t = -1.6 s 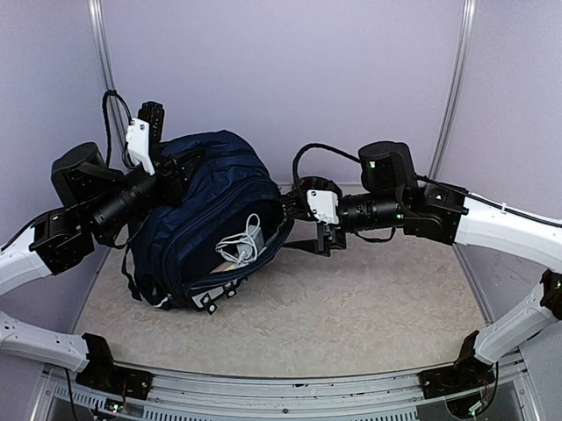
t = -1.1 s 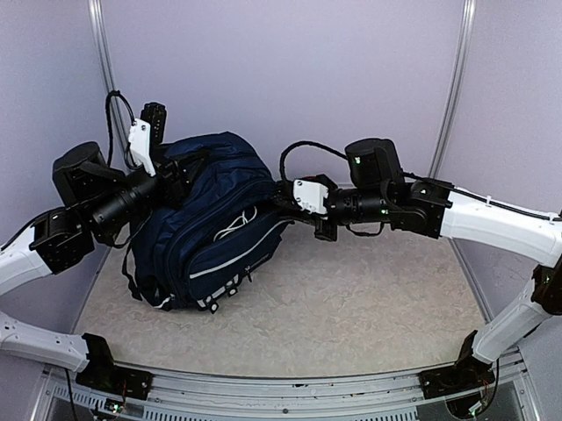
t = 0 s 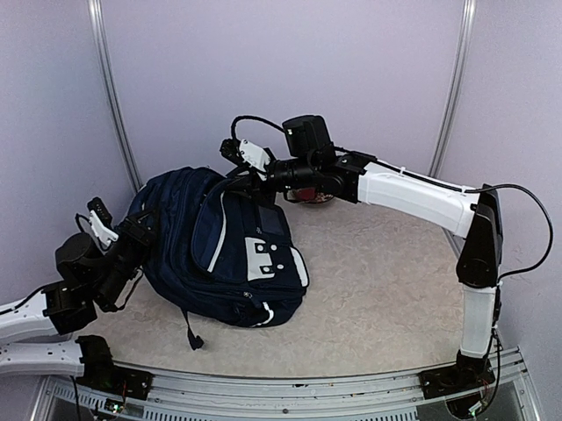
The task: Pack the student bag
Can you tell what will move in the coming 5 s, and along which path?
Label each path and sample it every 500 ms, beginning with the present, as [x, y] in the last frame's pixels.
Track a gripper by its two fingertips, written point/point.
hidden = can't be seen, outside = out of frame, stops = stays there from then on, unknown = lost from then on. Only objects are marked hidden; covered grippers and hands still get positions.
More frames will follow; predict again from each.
navy blue backpack: [220, 249] [237, 270] [246, 275] [257, 287] [268, 294] [279, 288] [293, 280] [293, 280] [295, 282] [274, 284] [274, 284]
robot's left gripper: [155, 217]/[159, 210] [162, 263]/[167, 255] [145, 273]/[170, 251] [157, 244]/[187, 233] [185, 236]/[202, 233] [217, 264]/[236, 272] [256, 285]/[269, 302] [215, 207]/[239, 218] [207, 251]/[228, 258] [201, 237]/[225, 248] [294, 267]/[307, 298]
robot's right gripper: [224, 191]/[227, 181] [249, 239]/[260, 214] [293, 321]/[300, 315] [340, 268]/[350, 266] [352, 240]/[364, 237] [332, 273]/[344, 271] [308, 200]/[319, 198] [366, 226]/[382, 223] [366, 265]/[380, 262] [332, 215]/[346, 213] [362, 230]/[376, 228]

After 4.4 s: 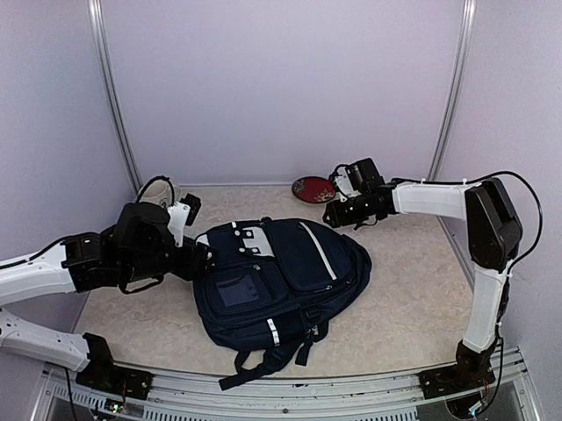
navy blue backpack: [274, 284] [274, 284] [274, 284] [270, 280] [268, 280] stops
robot's left gripper: [195, 245]/[219, 255] [288, 265]/[304, 296] [303, 267]/[312, 291] [304, 279]/[305, 280] [305, 272]/[306, 273] [306, 271]/[306, 272] [305, 270]/[305, 271] [302, 270]/[303, 271] [300, 268]/[301, 269] [299, 271]/[299, 272] [297, 273]/[298, 274]
robot's right gripper: [326, 219]/[339, 216] [363, 222]/[377, 220] [355, 254]/[365, 253] [330, 282]/[339, 282] [314, 276]/[327, 276] [311, 274]/[324, 274] [318, 274]/[322, 273] [318, 274]/[319, 274] [325, 273]/[327, 272] [323, 278]/[325, 278] [344, 272]/[344, 272]

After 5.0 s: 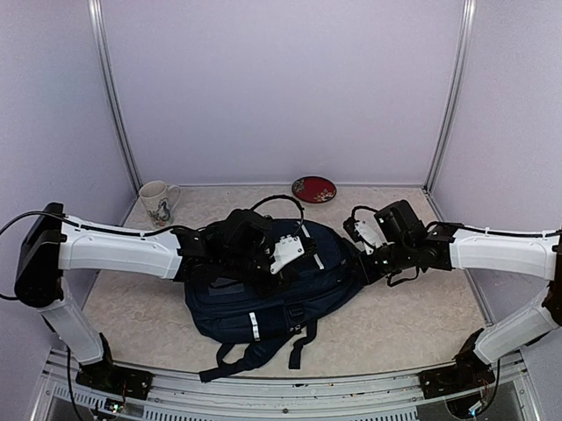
navy blue backpack: [266, 282] [272, 287] [272, 288] [269, 286] [260, 281] [253, 277] [252, 277] [252, 278] [251, 285] stops
robot's left gripper: [295, 276]/[296, 277] [286, 293]/[286, 295] [252, 278]/[265, 301] [205, 327]/[216, 331] [175, 259]/[196, 260] [246, 268]/[261, 293] [258, 283]/[267, 310] [259, 295]/[260, 297] [253, 310]/[254, 312] [250, 312]/[250, 314] [249, 312]/[249, 313]
robot's right gripper: [349, 271]/[349, 271] [342, 253]/[342, 253] [337, 268]/[337, 268] [337, 270]/[337, 270] [311, 299]/[311, 299] [288, 313]/[288, 313] [290, 312]/[290, 312] [308, 300]/[308, 300] [336, 260]/[336, 260] [317, 294]/[321, 279] [310, 318]/[311, 312]

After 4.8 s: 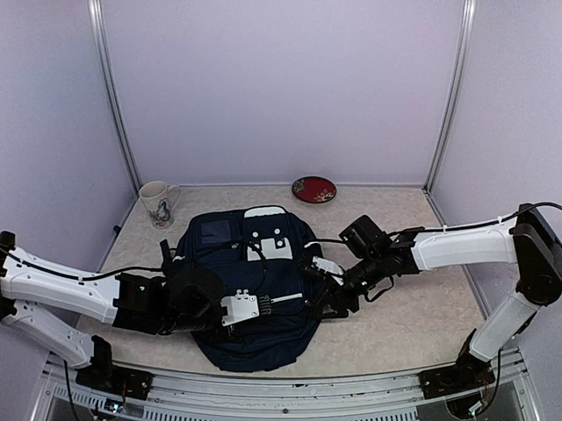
navy blue backpack: [249, 287] [248, 287] [236, 284] [241, 285] [240, 287] [255, 278] [263, 266] [266, 265] [269, 265] stops
robot's left gripper: [249, 311]/[249, 313] [248, 312]/[248, 314] [243, 306]/[244, 308] [222, 271]/[245, 308] [154, 281]/[180, 274] [208, 226]/[232, 229] [215, 228]/[231, 241] [233, 283]/[242, 310] [243, 298]/[243, 300] [248, 291]/[248, 292] [252, 287]/[255, 303]
robot's right gripper: [312, 317]/[314, 305] [310, 308]/[310, 308] [300, 280]/[300, 279] [306, 291]/[306, 290] [301, 300]/[301, 299] [257, 333]/[257, 332] [258, 307]/[258, 306] [262, 306]/[262, 305] [268, 304]/[269, 303] [289, 292]/[290, 292] [298, 285]/[301, 281]

